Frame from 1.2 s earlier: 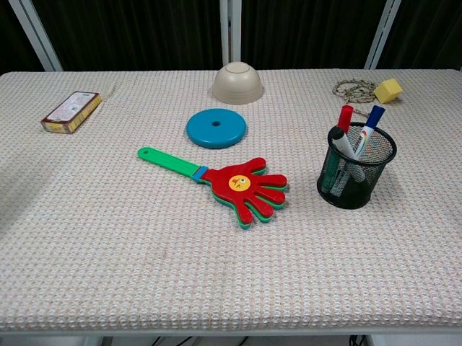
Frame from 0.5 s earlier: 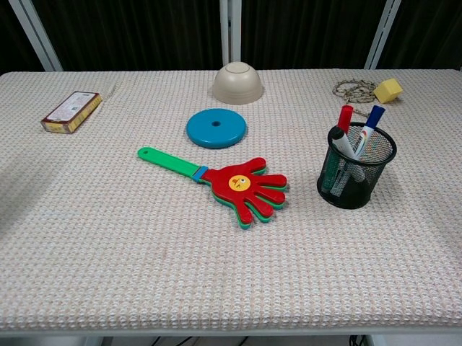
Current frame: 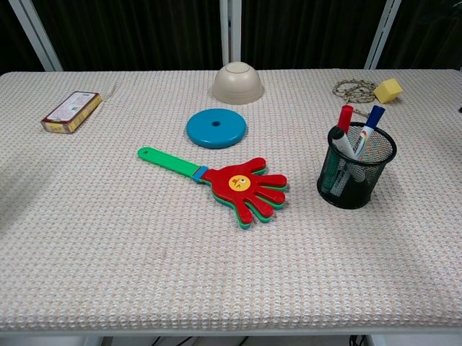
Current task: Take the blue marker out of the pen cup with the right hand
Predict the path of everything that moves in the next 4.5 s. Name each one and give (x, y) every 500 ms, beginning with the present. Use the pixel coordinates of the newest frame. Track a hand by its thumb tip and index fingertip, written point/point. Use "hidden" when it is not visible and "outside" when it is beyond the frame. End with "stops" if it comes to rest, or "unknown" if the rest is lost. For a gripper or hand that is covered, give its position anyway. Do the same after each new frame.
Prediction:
blue-capped marker: (358, 149) (358, 149) (358, 149) (358, 149) (357, 147) (356, 136) (400, 88) (438, 92) (440, 128) (424, 175)
red-capped marker: (337, 148) (337, 148) (337, 148) (337, 148) (337, 146) (337, 139) (357, 141) (369, 145) stops
right robot hand: (460, 110)/(427, 30) (403, 121)/(368, 62) (380, 126)/(351, 92) (381, 124)/(362, 105) (383, 120)/(369, 107) (387, 106)/(375, 95) outside outside (461, 125)/(461, 107) outside

